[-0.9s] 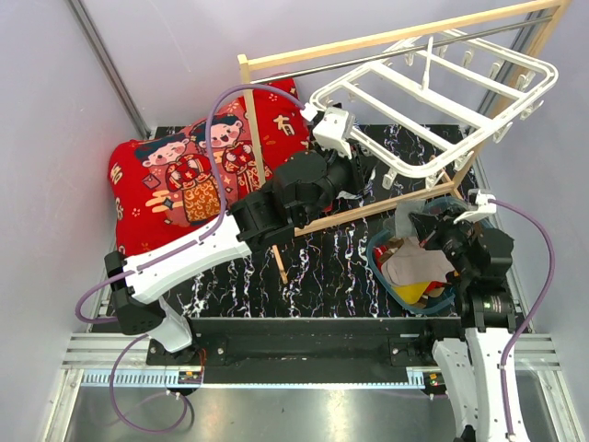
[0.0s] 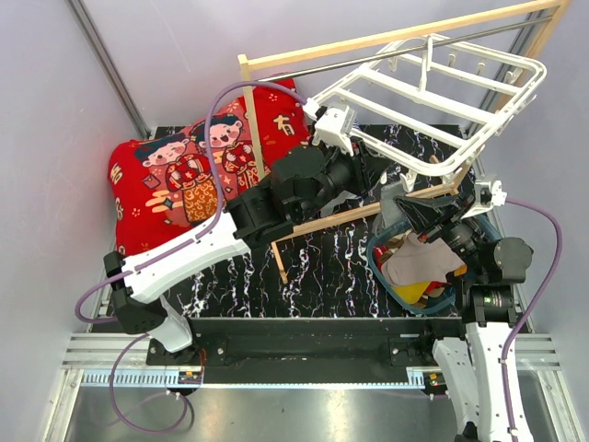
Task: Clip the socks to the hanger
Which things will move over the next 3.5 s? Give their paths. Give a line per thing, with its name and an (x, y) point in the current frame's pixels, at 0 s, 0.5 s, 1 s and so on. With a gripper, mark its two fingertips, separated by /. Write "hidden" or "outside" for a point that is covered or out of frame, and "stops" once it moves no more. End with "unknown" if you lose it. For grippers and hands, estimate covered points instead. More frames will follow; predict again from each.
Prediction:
white clip hanger: (427, 99) (427, 99) (426, 99) (426, 98) (424, 96) (427, 87) (421, 92) (419, 90)
gray sock: (392, 206) (392, 203) (392, 199) (392, 198) (390, 207) (385, 201) (399, 204) (408, 201)
gray sock: (341, 192) (344, 194) (344, 194) (350, 193) (356, 194) (362, 194) (366, 202) (378, 203)
brown argyle sock: hidden hidden hidden hidden (323, 190) (327, 190) (330, 194) (337, 198)
robot's left gripper: (384, 159)/(389, 160) (390, 162)/(394, 164) (391, 163)/(395, 165) (385, 162)/(402, 167) (370, 155)/(402, 166) (296, 157)/(331, 170) (213, 183)/(247, 189) (193, 208)/(229, 209)
robot's right gripper: (398, 196)/(398, 196) (399, 193)/(399, 193) (399, 189)/(399, 189) (400, 187)/(400, 187) (395, 192)/(407, 180) (406, 222)/(437, 204) (450, 242)/(494, 239) (475, 242)/(516, 254)

